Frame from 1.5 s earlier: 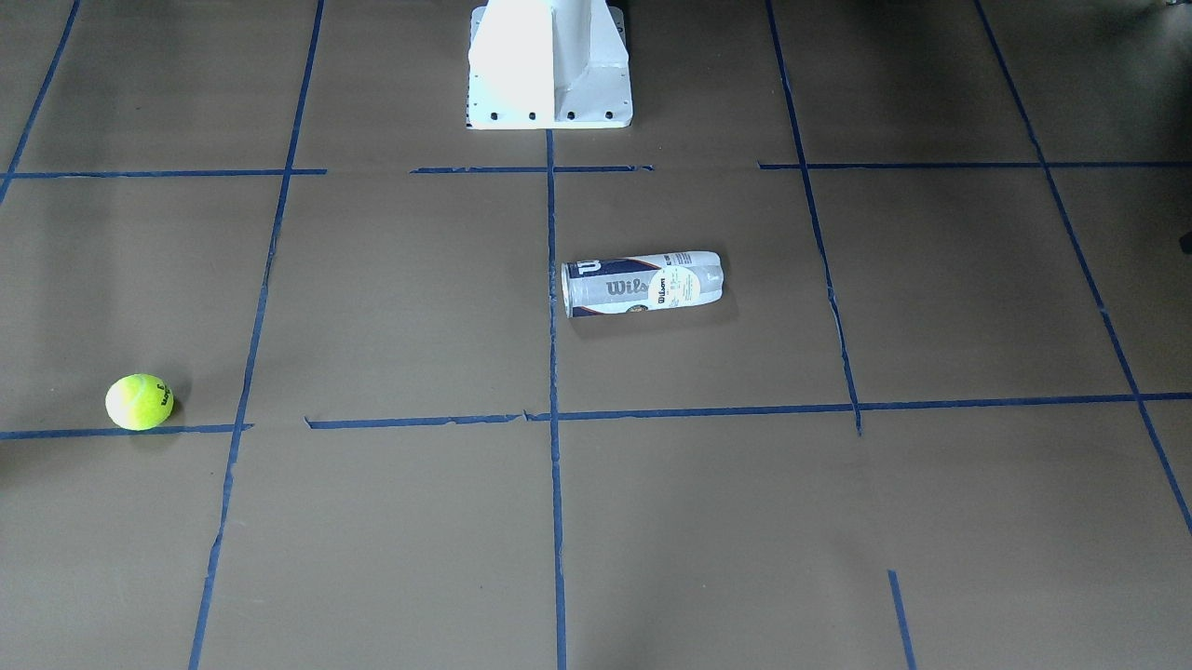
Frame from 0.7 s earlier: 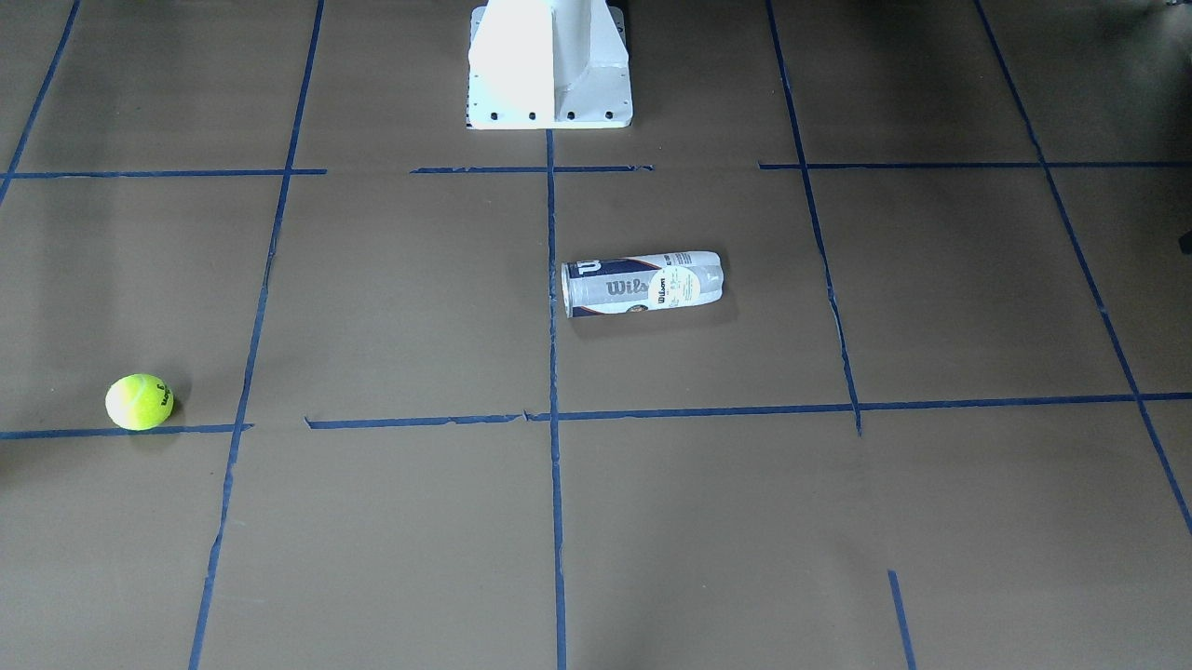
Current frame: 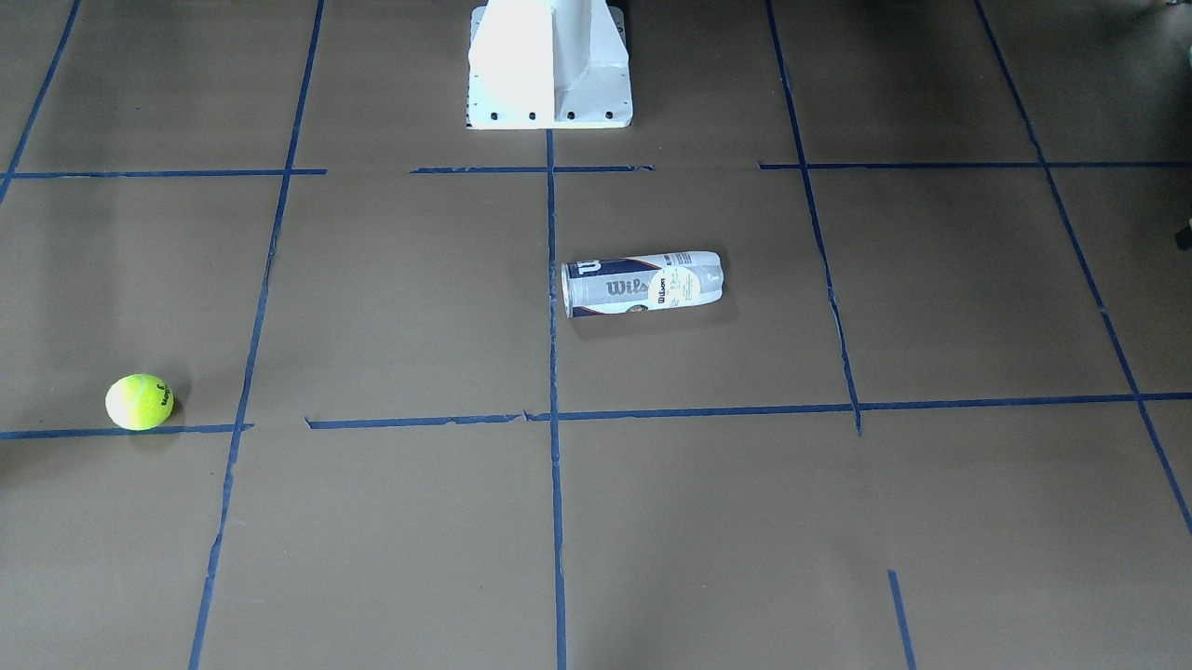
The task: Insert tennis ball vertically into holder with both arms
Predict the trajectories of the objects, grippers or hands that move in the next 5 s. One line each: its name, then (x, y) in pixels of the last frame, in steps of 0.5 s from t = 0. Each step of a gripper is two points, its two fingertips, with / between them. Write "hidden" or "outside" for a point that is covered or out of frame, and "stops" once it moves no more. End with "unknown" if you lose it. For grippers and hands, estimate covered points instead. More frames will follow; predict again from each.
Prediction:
robot's left gripper: outside/(1182, 244) outside/(1141, 256) (1060, 289)/(991, 247) (824, 269)/(775, 209) (676, 267)/(641, 208) (620, 287)/(596, 232) (603, 299)/(589, 246) (597, 306)/(587, 255) (596, 309)/(588, 258) (598, 314)/(591, 264) (595, 323)/(588, 276)

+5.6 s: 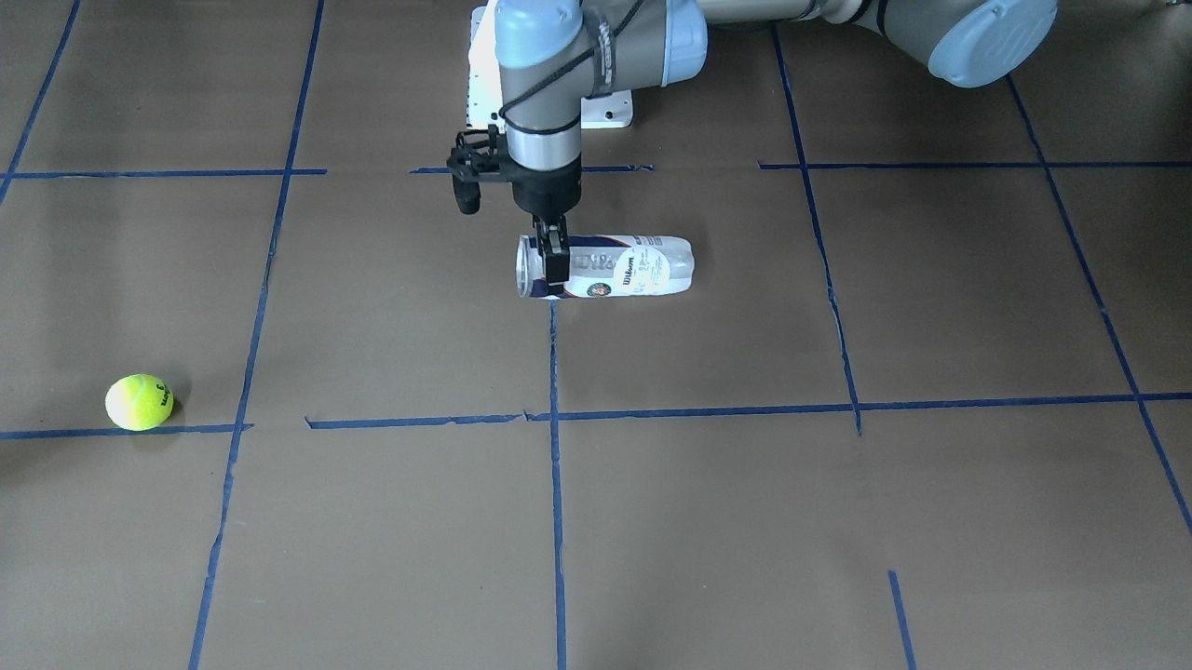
white Wilson tennis ball can: (603, 266) (579, 271) (555, 276) (530, 281) (532, 272) (538, 264) (545, 262) (535, 252) stops
robot's left gripper: (556, 295)/(549, 265) (481, 276)/(461, 250) (494, 290)/(462, 260) (533, 304)/(498, 272) (544, 293)/(505, 258) (544, 287)/(504, 249) (557, 285)/(517, 251) (540, 268)/(502, 236) (529, 257)/(493, 227) stops
robot's right gripper: outside outside outside outside outside outside outside (7, 331)/outside (75, 347)/outside (132, 365)/(49, 396) (161, 383)/(82, 412)

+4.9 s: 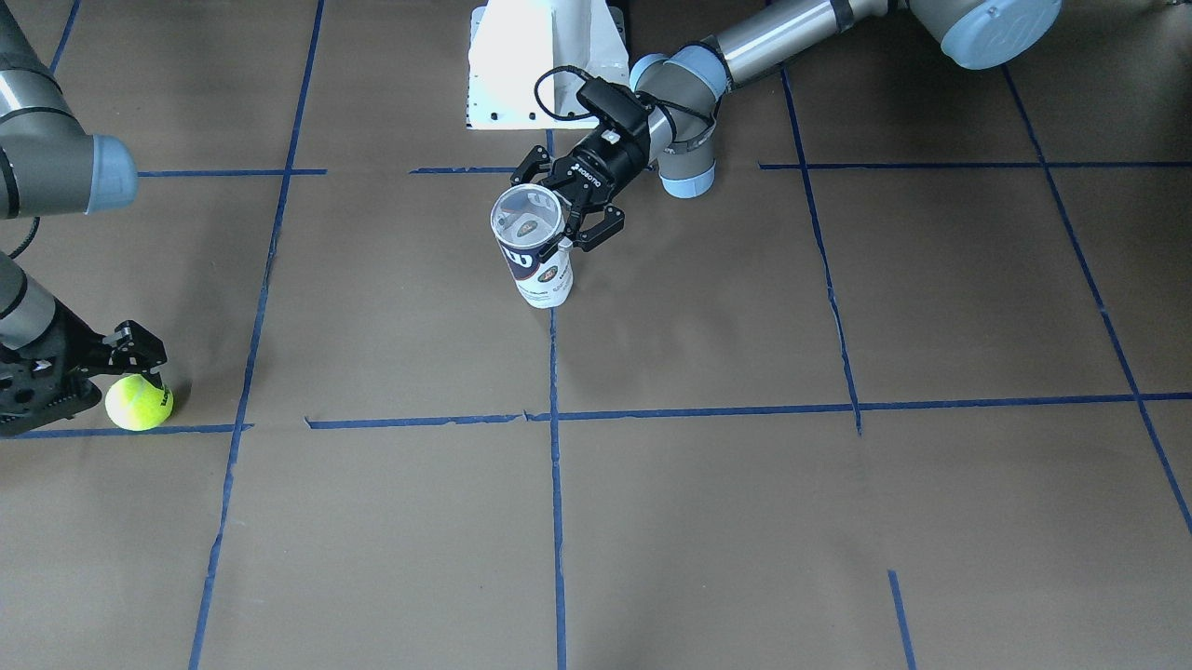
yellow tennis ball: (140, 402) (154, 397) (169, 392) (213, 365) (334, 280) (445, 208) (510, 187) (522, 206) (533, 222) hidden hidden
robot's right gripper: (156, 381)/(76, 411) (181, 384)/(105, 412) (182, 389)/(128, 410) (226, 363)/(174, 386) (338, 274)/(285, 296) (480, 197)/(426, 218) (541, 172)/(488, 192) (554, 167)/(494, 188) (554, 165)/(486, 189) (460, 221)/(386, 244) (211, 336)/(124, 358)

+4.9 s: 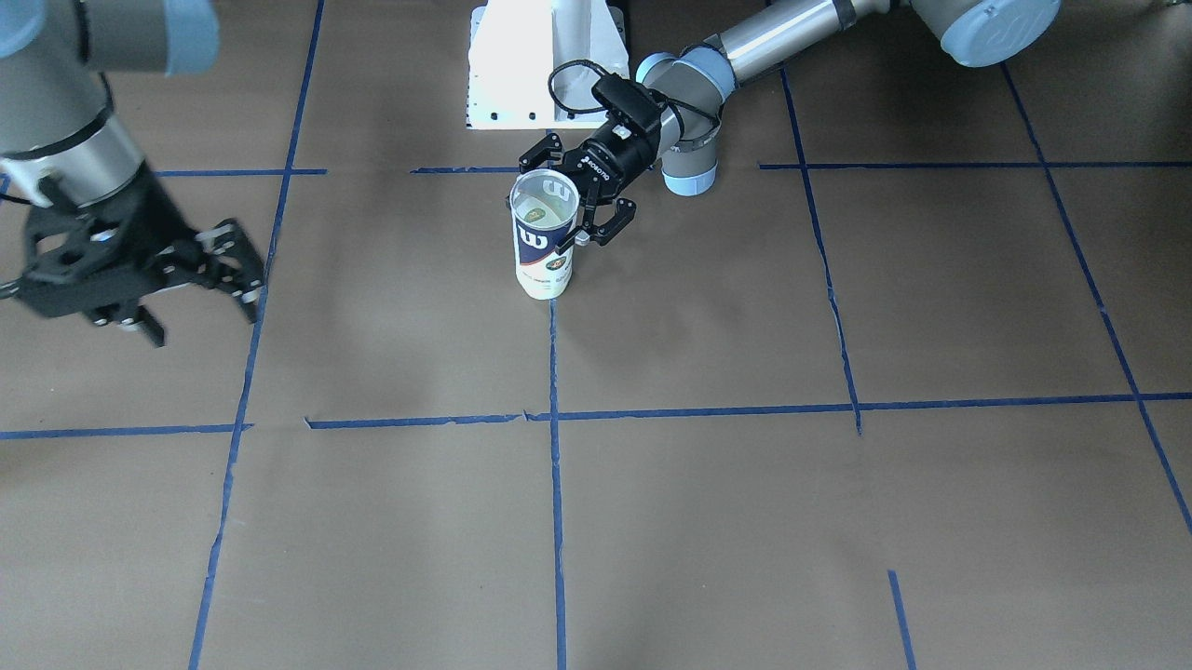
yellow tennis ball: hidden hidden hidden hidden hidden hidden hidden (286, 245) (384, 214) (482, 183) hidden
robot's right gripper: (255, 316)/(170, 338) (25, 426)/outside outside outside outside outside (81, 347)/(12, 377) (354, 226)/(297, 248) (524, 160)/(472, 183) (559, 160)/(506, 181) (567, 161)/(502, 186)

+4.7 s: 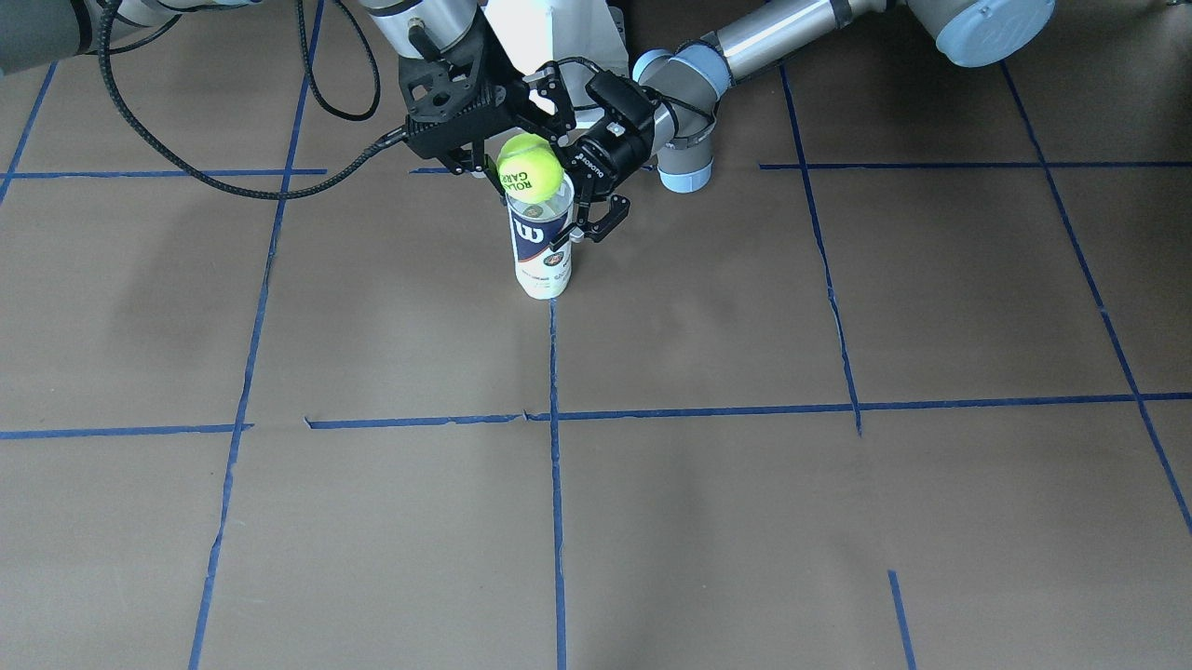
robot's left gripper: (549, 247)/(502, 204) (548, 246)/(501, 203) (550, 246)/(501, 201) (541, 217)/(488, 165) (522, 151)/(460, 93) (590, 246)/(514, 193) (790, 368)/(712, 328) (995, 403)/(918, 382) (1151, 366)/(1073, 349) outside/(1163, 310) outside
robot's right gripper: (562, 163)/(506, 185) (570, 156)/(496, 186) (566, 159)/(492, 188) (506, 200)/(426, 227) (387, 255)/(303, 279) (247, 305)/(156, 327) (98, 336)/outside outside outside outside outside

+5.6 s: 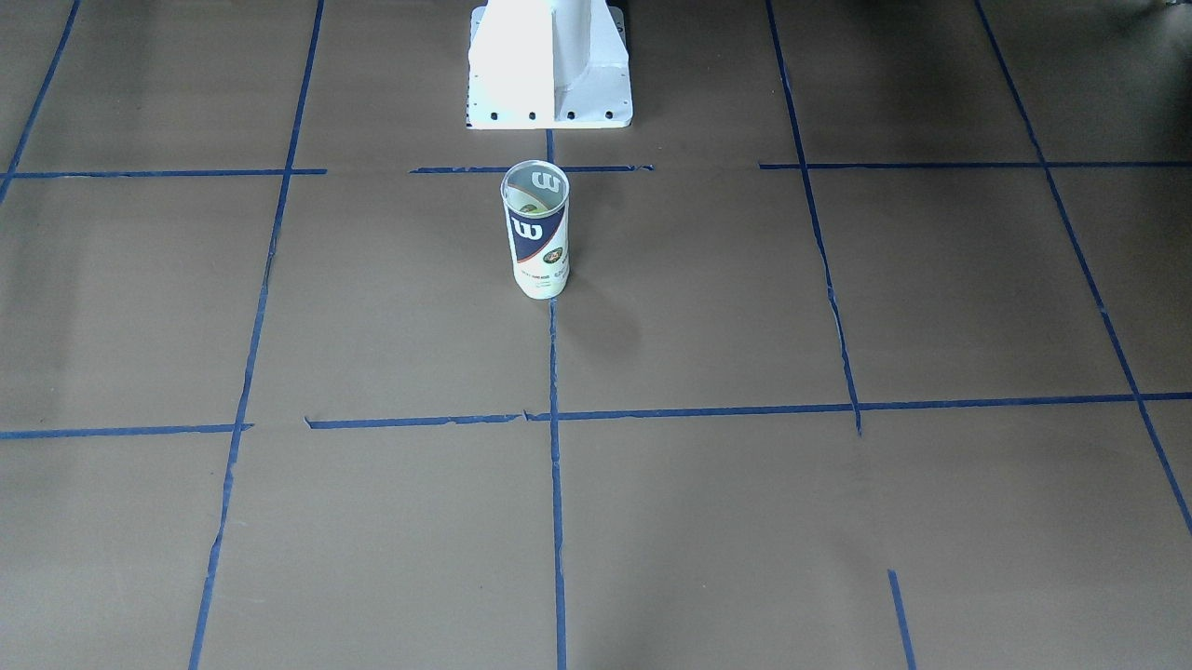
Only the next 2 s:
robot's left gripper: outside outside outside stops

